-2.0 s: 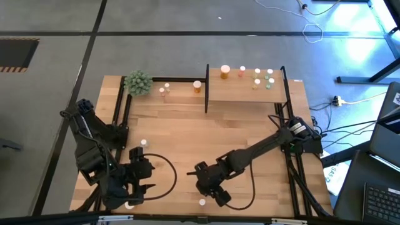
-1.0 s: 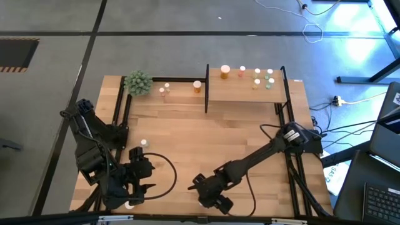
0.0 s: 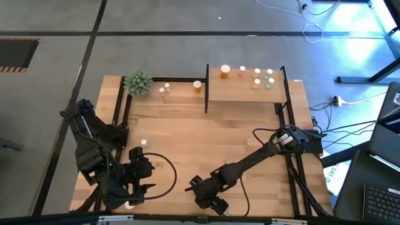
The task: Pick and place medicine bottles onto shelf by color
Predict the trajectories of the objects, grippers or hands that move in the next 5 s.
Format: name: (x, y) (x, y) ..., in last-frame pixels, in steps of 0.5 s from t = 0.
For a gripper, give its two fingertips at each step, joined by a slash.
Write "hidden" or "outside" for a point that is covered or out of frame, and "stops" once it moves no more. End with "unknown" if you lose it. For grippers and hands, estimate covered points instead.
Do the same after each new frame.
robot's left gripper: (155, 170)/(155, 185) (155, 170)/(156, 185) (155, 170)/(155, 185) (155, 170)/(155, 185) (156, 170)/(155, 185) (156, 169)/(155, 185) (161, 161)/(161, 176) (176, 128)/(178, 143) (185, 100)/(189, 113) (186, 87)/(190, 100) (186, 84)/(189, 97)
robot's right gripper: (205, 208)/(198, 200) (204, 206)/(199, 201) (203, 205)/(199, 201) (203, 205)/(199, 201) (197, 199)/(194, 193) (199, 183)/(198, 176) (203, 155)/(205, 148) (228, 105)/(232, 100) (246, 82)/(251, 77) (242, 84)/(246, 81) (239, 83)/(244, 81)

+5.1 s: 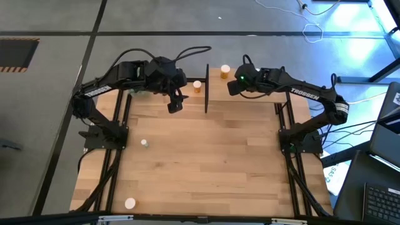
robot's right gripper: (239, 83)/(243, 81) (241, 84)/(246, 83) (240, 82)/(245, 81) (240, 82)/(245, 81) (240, 82)/(245, 81) (240, 82)/(244, 81) (239, 83)/(244, 82) (239, 84)/(244, 83) (237, 83)/(244, 81) (238, 80)/(246, 78) (236, 74)/(244, 69)

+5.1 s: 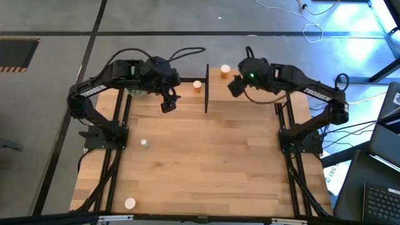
robot's left gripper: (179, 84)/(181, 97) (158, 86)/(162, 98) (151, 115)/(153, 127) (139, 146)/(137, 160) (131, 181)/(125, 195) (129, 191)/(124, 205) (133, 194)/(128, 207) (134, 200)/(129, 212) (133, 196)/(129, 209) (134, 193)/(129, 206) (135, 193)/(131, 206)
robot's right gripper: (234, 76)/(241, 71) (227, 108)/(229, 98) (228, 126)/(228, 116) (229, 135)/(228, 124) (230, 136)/(228, 126) (227, 136)/(225, 126) (227, 136)/(225, 125) (227, 136)/(225, 125) (227, 136)/(225, 126) (226, 133)/(225, 123) (226, 133)/(225, 122)

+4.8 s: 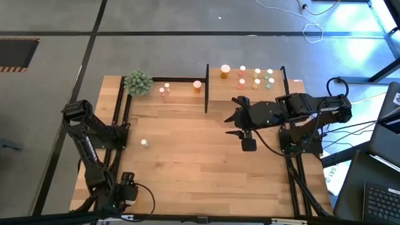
large orange medicine bottle: (131, 203) (131, 203) (131, 203) (132, 202) (132, 202) (132, 202) (136, 198) (145, 180) (155, 154) (166, 128) (189, 99)
robot's left gripper: (135, 193)/(131, 206) (135, 195)/(131, 208) (135, 195)/(131, 208) (136, 194)/(132, 207) (136, 194)/(132, 206) (134, 196)/(131, 205) (136, 195)/(134, 204) (145, 188)/(146, 197) (156, 162)/(158, 169) (165, 126)/(167, 133) (187, 92)/(189, 100)
robot's right gripper: (226, 133)/(225, 122) (226, 133)/(225, 122) (228, 142)/(226, 132) (228, 142)/(226, 132) (228, 142)/(226, 132) (228, 142)/(226, 132) (228, 142)/(226, 132) (228, 142)/(226, 132) (234, 131)/(233, 121) (244, 124)/(243, 114) (244, 114)/(245, 104)

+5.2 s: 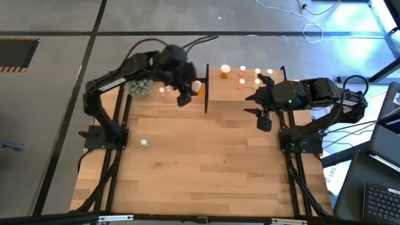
large orange medicine bottle: (198, 88) (208, 86) (219, 85) (221, 79) (222, 73) (222, 72) (223, 77) (225, 80) stops
robot's left gripper: (196, 86)/(198, 94) (212, 81)/(212, 90) (220, 81)/(221, 89) (221, 82)/(221, 90) (221, 75)/(222, 83) (220, 66)/(221, 74) (224, 76)/(224, 84) stops
robot's right gripper: (244, 110)/(245, 100) (244, 97)/(248, 89) (243, 98)/(247, 89) (236, 97)/(239, 88) (237, 92)/(240, 83) (239, 91)/(242, 83) (235, 91)/(238, 82) (235, 89)/(238, 81) (235, 88)/(238, 78) (233, 91)/(236, 81) (229, 91)/(232, 81)

